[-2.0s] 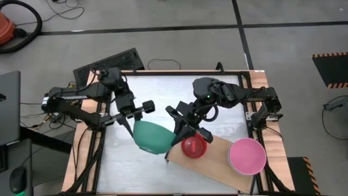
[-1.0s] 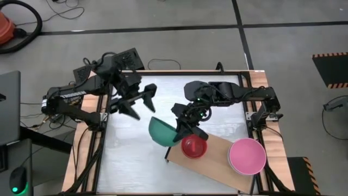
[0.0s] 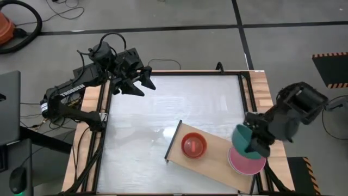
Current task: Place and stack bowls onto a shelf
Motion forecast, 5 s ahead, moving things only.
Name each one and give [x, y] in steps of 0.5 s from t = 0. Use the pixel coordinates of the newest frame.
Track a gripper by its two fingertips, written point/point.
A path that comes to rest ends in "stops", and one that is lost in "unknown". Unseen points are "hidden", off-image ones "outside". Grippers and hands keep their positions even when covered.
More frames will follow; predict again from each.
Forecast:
green bowl: [247, 142] [251, 153] [251, 158] [248, 158] [247, 158] [248, 157] stops
robot's left gripper: [154, 89]/[143, 94] [158, 87]/[149, 93] [159, 86]/[150, 92] [159, 86]/[150, 93] [159, 87]/[151, 94] [159, 90]/[151, 96] [160, 89]/[154, 96] [160, 90]/[155, 97] [163, 95]/[159, 104] [164, 99]/[160, 108] [164, 97]/[161, 106]
robot's right gripper: [246, 152]/[246, 152] [250, 164]/[250, 164] [244, 175]/[244, 173] [241, 175]/[243, 169] [246, 179]/[248, 174] [258, 172]/[260, 169] [240, 179]/[240, 178] [244, 180]/[244, 180] [243, 180]/[243, 180] [247, 159]/[247, 159] [237, 153]/[237, 153]

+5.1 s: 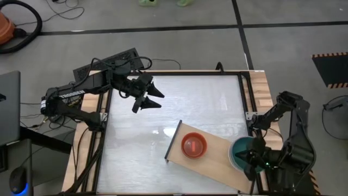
robot's left gripper: [164, 97]/[161, 106] [164, 97]/[161, 106] [165, 96]/[162, 104] [165, 96]/[162, 104] [165, 95]/[162, 104] [165, 92]/[163, 101] [150, 68]/[143, 77] [101, 73]/[87, 90] [138, 81]/[126, 88] [141, 78]/[132, 83] [151, 79]/[148, 84]
robot's right gripper: [235, 153]/[235, 153] [234, 152]/[234, 152] [222, 158]/[222, 158] [220, 151]/[220, 150] [218, 133]/[218, 132] [221, 136]/[222, 135] [249, 81]/[251, 79] [261, 72]/[261, 70] [269, 59]/[268, 57] [248, 75]/[247, 74] [244, 108]/[243, 108]

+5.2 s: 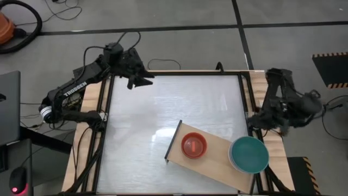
robot's left gripper: [154, 76]/[153, 82] [135, 71]/[124, 82] [122, 80]/[118, 91] [127, 91]/[123, 100] [134, 105]/[128, 114] [122, 112]/[114, 122] [133, 110]/[129, 118] [137, 115]/[133, 124] [136, 120]/[130, 129] [136, 115]/[132, 124] [136, 102]/[136, 111]
robot's right gripper: [246, 118]/[245, 117] [271, 114]/[269, 111] [269, 108]/[267, 105] [257, 108]/[256, 106] [245, 105]/[244, 104] [253, 88]/[252, 86] [232, 100]/[232, 98] [219, 110]/[220, 109] stops

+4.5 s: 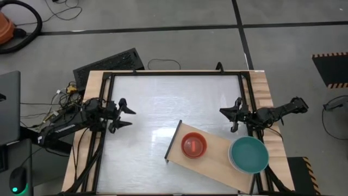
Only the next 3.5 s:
robot's left gripper: [136, 115]/[132, 124] [136, 102]/[136, 111] stops

